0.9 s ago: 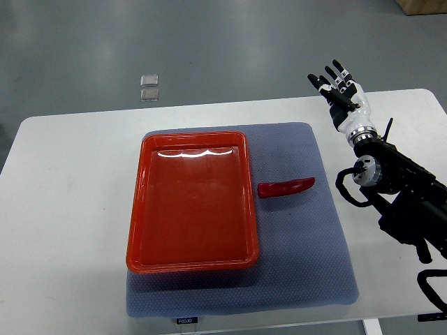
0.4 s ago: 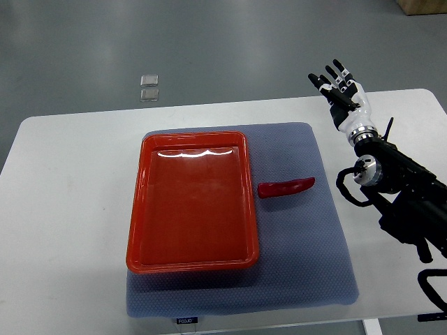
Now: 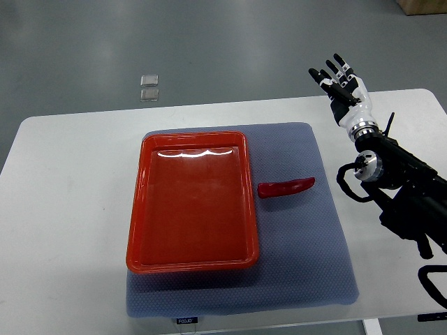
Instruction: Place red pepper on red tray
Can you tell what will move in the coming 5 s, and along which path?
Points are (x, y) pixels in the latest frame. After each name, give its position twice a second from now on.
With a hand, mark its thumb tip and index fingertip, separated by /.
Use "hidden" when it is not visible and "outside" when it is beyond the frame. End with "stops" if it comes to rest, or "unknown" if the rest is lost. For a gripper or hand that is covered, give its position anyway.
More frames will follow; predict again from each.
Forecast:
red pepper: (285, 188) (285, 188) (285, 188) (285, 188) (285, 188) (285, 188) (285, 188) (285, 188) (285, 189) (285, 188) (287, 169)
white and black robot hand: (321, 82)/(311, 70) (321, 82)/(311, 70) (325, 75)/(315, 64) (321, 63)/(311, 55) (294, 85)/(293, 41) (301, 140)/(276, 96) (309, 180)/(271, 145) (296, 200)/(261, 170) (290, 201)/(264, 183) (287, 198)/(267, 186) (289, 177)/(271, 166)

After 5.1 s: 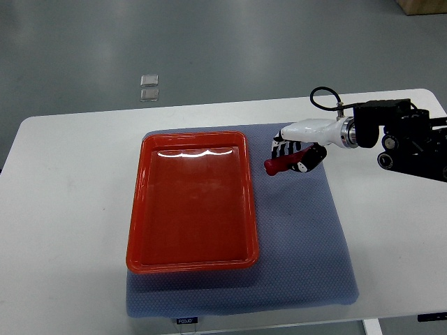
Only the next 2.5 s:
red pepper: (288, 160) (241, 162) (190, 170) (186, 196) stops
white and black robot hand: (291, 168)/(273, 157) (244, 171)/(225, 160) (194, 179)/(173, 169) (190, 186)/(163, 167) (202, 167)/(169, 126) (252, 105)/(252, 59)

